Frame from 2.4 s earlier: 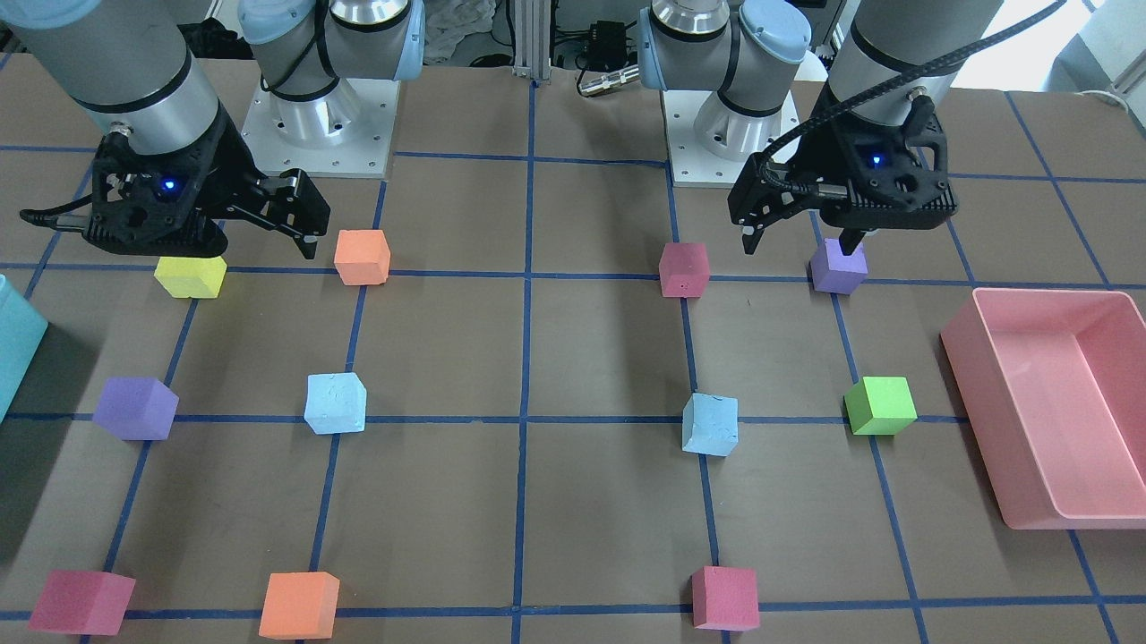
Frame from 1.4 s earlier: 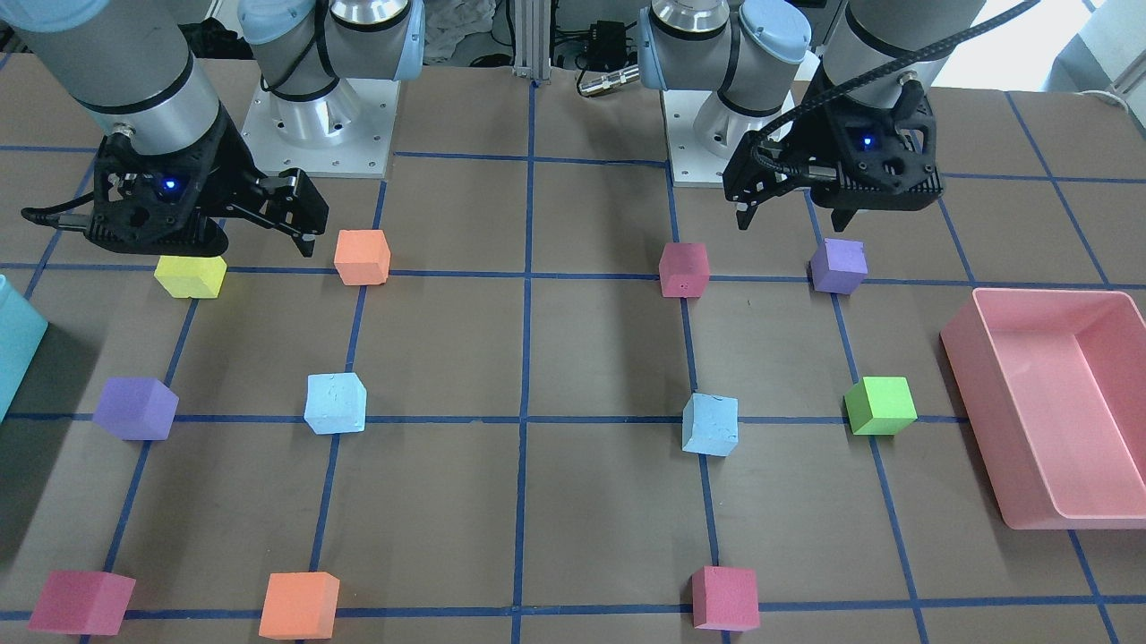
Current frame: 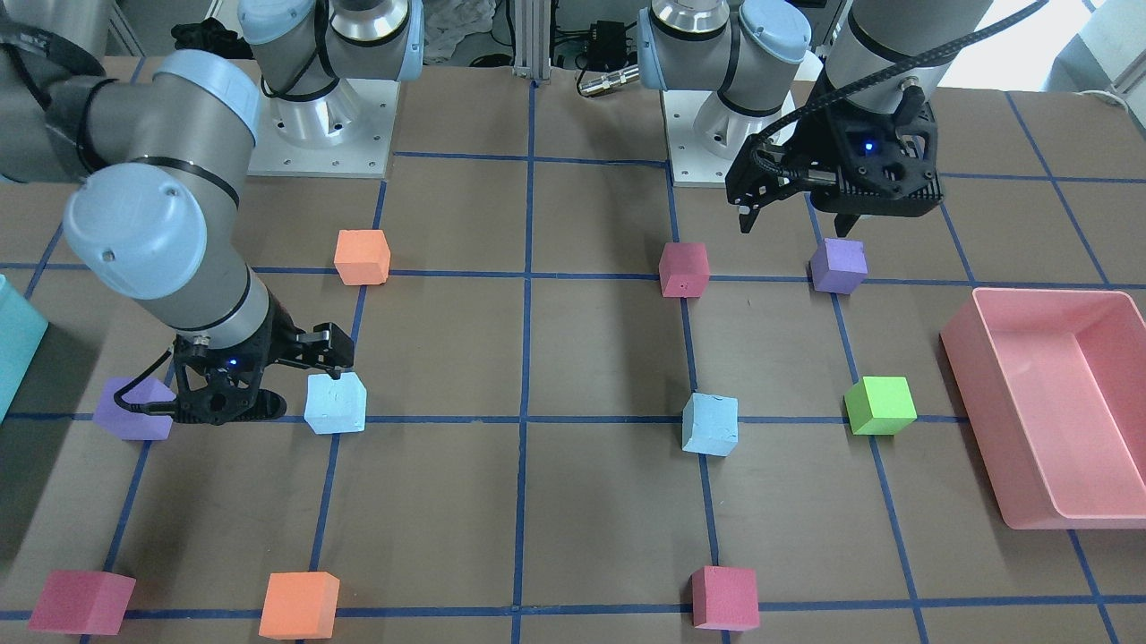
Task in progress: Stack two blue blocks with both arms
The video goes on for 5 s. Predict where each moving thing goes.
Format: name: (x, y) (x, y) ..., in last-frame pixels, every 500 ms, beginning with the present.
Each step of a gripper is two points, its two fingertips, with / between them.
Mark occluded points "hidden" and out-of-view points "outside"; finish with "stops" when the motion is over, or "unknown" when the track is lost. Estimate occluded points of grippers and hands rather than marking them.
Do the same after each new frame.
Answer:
light blue block: (335, 402) (335, 402) (334, 406) (333, 412) (370, 449) (421, 498) (471, 546) (492, 562) (502, 568) (513, 573) (516, 574)
light blue block: (709, 424) (709, 424) (709, 424) (709, 424) (708, 424) (707, 425) (706, 426) (709, 440) (713, 459) (717, 478) (705, 497)
robot's left gripper: (832, 234)/(745, 230) (827, 276)/(742, 270) (800, 379)/(723, 373) (774, 426)/(705, 422) (752, 430)/(687, 427) (739, 418)/(677, 416) (721, 422)/(684, 420) (726, 434)/(690, 432) (729, 453)/(691, 451) (737, 468)/(697, 466) (739, 485)/(698, 483)
robot's right gripper: (335, 369)/(256, 373) (355, 386)/(284, 390) (364, 395)/(298, 399) (351, 405)/(314, 407) (344, 441)/(302, 441) (394, 499)/(350, 496) (484, 543)/(441, 539) (527, 558)/(485, 556) (537, 568)/(497, 567) (542, 569)/(491, 567) (550, 565)/(475, 562)

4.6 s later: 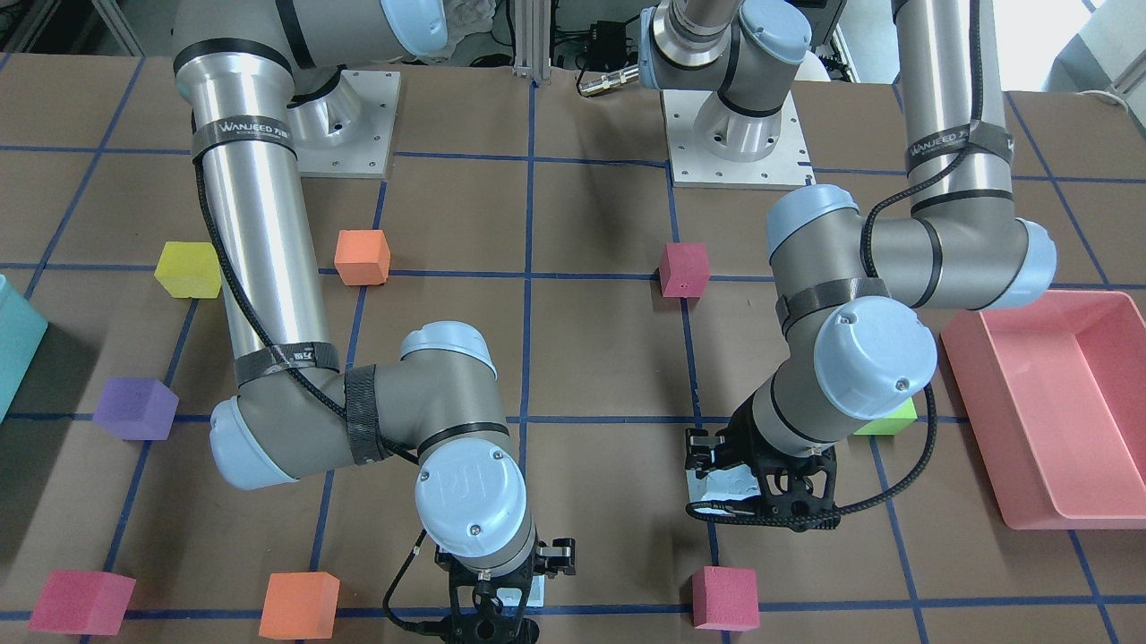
light blue block: (718, 483) (702, 502) (665, 522) (595, 546) (524, 571) (516, 566) stops
robot's left gripper: (739, 472)/(699, 470) (733, 490)/(691, 488) (691, 519)/(647, 519) (622, 546)/(577, 549) (567, 554)/(522, 559) (541, 550)/(496, 553) (552, 552)/(482, 557) (569, 536)/(486, 538) (696, 465)/(600, 457) (803, 295)/(708, 287) (815, 257)/(727, 253)
robot's right gripper: (546, 569)/(486, 566) (545, 559)/(469, 555) (475, 493)/(390, 485) (373, 388)/(284, 387) (327, 292)/(237, 288) (327, 264)/(234, 259) (342, 260)/(250, 258) (338, 262)/(247, 259) (333, 262)/(242, 259) (324, 258)/(232, 253) (324, 247)/(233, 242)

